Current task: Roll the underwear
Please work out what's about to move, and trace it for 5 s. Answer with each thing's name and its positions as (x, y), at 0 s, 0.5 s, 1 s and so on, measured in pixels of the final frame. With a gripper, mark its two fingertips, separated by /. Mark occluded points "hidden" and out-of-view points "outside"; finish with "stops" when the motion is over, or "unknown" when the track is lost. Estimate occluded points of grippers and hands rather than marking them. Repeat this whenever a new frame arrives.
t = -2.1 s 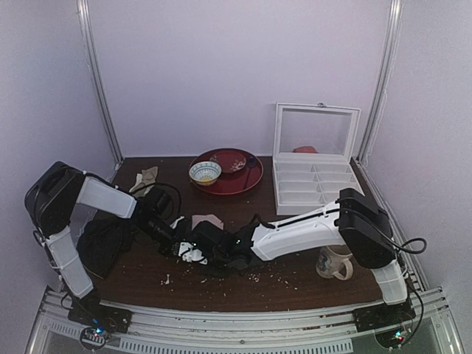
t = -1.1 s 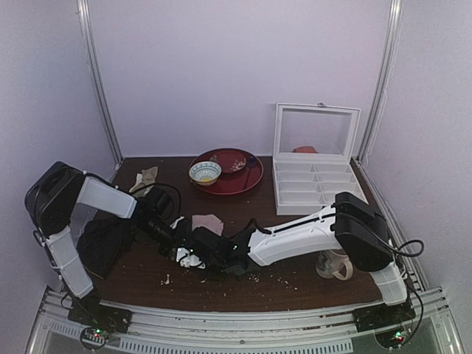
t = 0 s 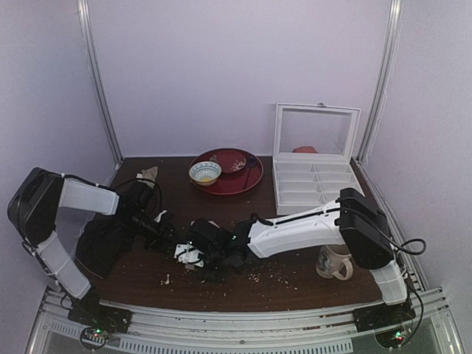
left gripper: (180, 242)/(177, 249) (179, 245)/(175, 253) (181, 247)/(177, 255) (187, 248)/(183, 256) (190, 251)/(187, 257) (192, 253)/(190, 256) (193, 252)/(191, 255) (196, 250)/(193, 253) (196, 251)/(194, 254) stops

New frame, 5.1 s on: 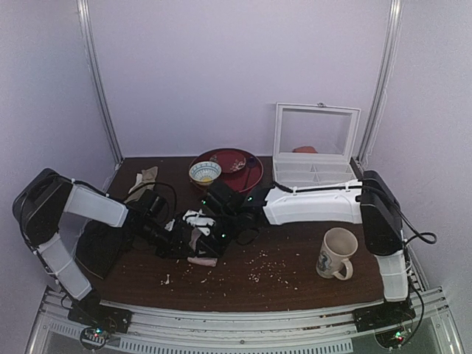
pink underwear: (205, 244) (205, 244) (205, 244) (204, 245) (199, 250) (195, 255) (191, 259) (188, 263) stops
left gripper: (196, 254)/(195, 257) (196, 254)/(195, 257) (196, 254)/(194, 257) (193, 253)/(192, 256) (185, 249)/(182, 255) (180, 251)/(177, 257) (180, 253)/(176, 258) (179, 254)/(176, 259) (175, 250)/(172, 255) (169, 251)/(165, 258) (169, 266)/(165, 275)
right gripper: (198, 255)/(214, 258) (202, 259)/(212, 261) (204, 256)/(209, 258) (202, 256)/(206, 257) (198, 264)/(202, 265) (194, 273)/(199, 274) (189, 275)/(193, 276) (187, 279)/(190, 280) (187, 276)/(191, 278) stops

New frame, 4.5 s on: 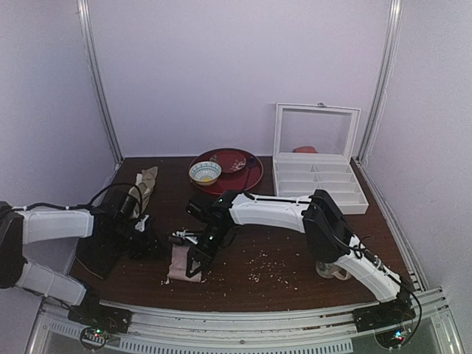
pink underwear: (187, 263) (187, 263) (187, 263) (187, 263) (187, 263) (188, 263) (193, 262) (204, 257) (208, 256) (208, 257) hidden
left gripper: (169, 251)/(165, 258) (169, 266)/(165, 275) (174, 266)/(169, 275) (172, 260)/(168, 271) (177, 266)/(174, 272) (179, 268)/(177, 272) (183, 268)/(181, 272) (193, 265)/(192, 269) stops
right gripper: (187, 276)/(191, 277) (187, 275)/(190, 277) (187, 275)/(190, 277) (187, 275)/(190, 277) (186, 275)/(190, 277) (187, 275)/(190, 276) (190, 273)/(194, 274) (200, 266)/(204, 267) (203, 260)/(214, 263) (203, 264)/(216, 266) (204, 265)/(211, 267)

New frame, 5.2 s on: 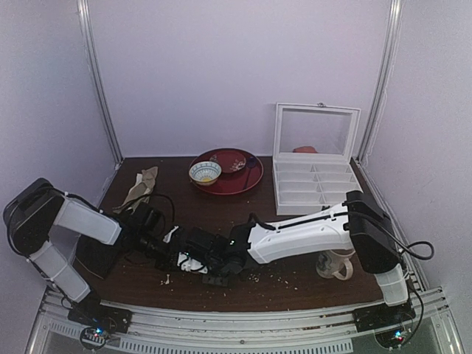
pink underwear: hidden (206, 255) (206, 255) (205, 256) (201, 259) (197, 263) stops
left gripper: (196, 264)/(195, 268) (196, 264)/(194, 268) (195, 264)/(194, 268) (193, 263)/(191, 267) (185, 260)/(182, 265) (178, 256)/(174, 263) (174, 256)/(170, 264) (177, 258)/(172, 267) (182, 261)/(178, 268) (185, 263)/(182, 268) (186, 264)/(184, 268)
right gripper: (205, 265)/(209, 266) (204, 263)/(208, 265) (203, 262)/(208, 264) (203, 264)/(207, 266) (199, 269)/(203, 271) (196, 274)/(199, 276) stops

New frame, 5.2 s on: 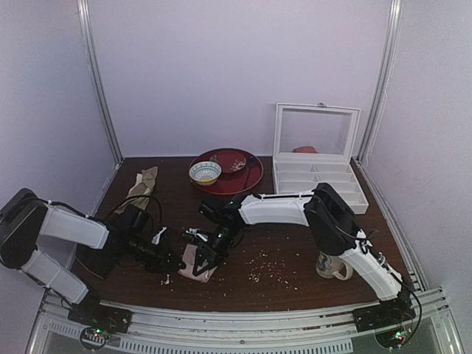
left gripper: (186, 265)/(184, 268) (187, 266)/(186, 270) (187, 266)/(186, 270) (187, 266)/(186, 270) (187, 266)/(186, 270) (187, 266)/(185, 270) (187, 266)/(185, 269) (179, 257)/(176, 263) (176, 252)/(172, 260) stops
right gripper: (193, 274)/(197, 276) (201, 268)/(204, 270) (196, 271)/(205, 273) (195, 269)/(202, 271) (196, 267)/(201, 268) (195, 266)/(200, 268) (195, 265)/(200, 267) (195, 268)/(199, 270) (197, 268)/(201, 269) (199, 264)/(202, 266) (200, 263)/(203, 265)

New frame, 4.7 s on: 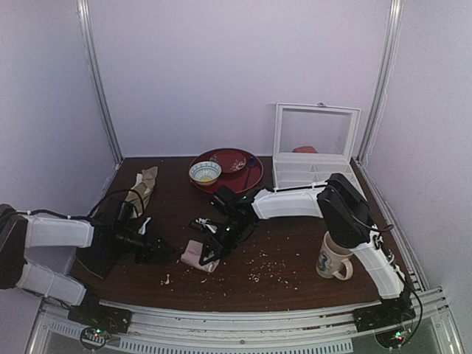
left gripper: (176, 251)/(172, 260) (180, 252)/(176, 261) (186, 252)/(181, 261) (192, 255)/(189, 259) (191, 260)/(189, 263) (192, 260)/(190, 264) (193, 263)/(191, 267) stops
right gripper: (200, 263)/(203, 265) (200, 263)/(203, 265) (201, 265)/(204, 267) (202, 267)/(206, 268) (203, 269)/(206, 270) (204, 269)/(207, 271) (204, 270)/(207, 271) (205, 270)/(209, 271) (210, 266)/(215, 268) (220, 257)/(231, 256) (212, 264)/(223, 265)

